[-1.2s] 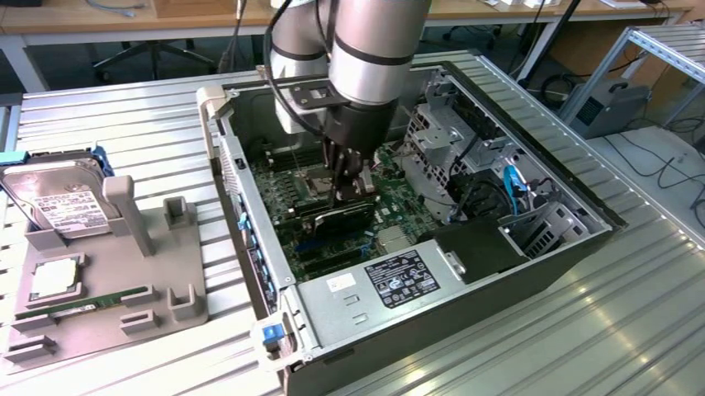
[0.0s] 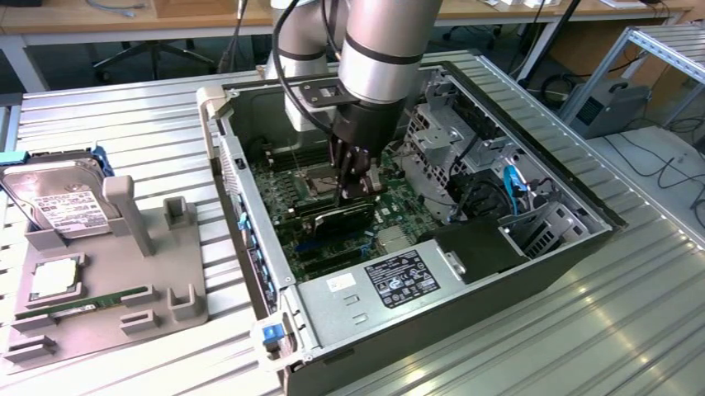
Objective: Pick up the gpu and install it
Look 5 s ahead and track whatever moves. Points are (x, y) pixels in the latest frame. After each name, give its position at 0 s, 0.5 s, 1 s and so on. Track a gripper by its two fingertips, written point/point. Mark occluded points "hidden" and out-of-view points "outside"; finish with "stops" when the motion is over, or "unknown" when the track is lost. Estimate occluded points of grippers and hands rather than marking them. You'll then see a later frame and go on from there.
gripper: (343, 203)/(343, 203) (340, 204)/(340, 204) (323, 209)/(323, 210) (319, 212)/(319, 212) (317, 214)/(318, 214) (315, 216)/(316, 217) (315, 218)/(315, 218) (315, 220)/(315, 220) (315, 221)/(315, 221) (315, 219)/(316, 220) (317, 215)/(318, 215)

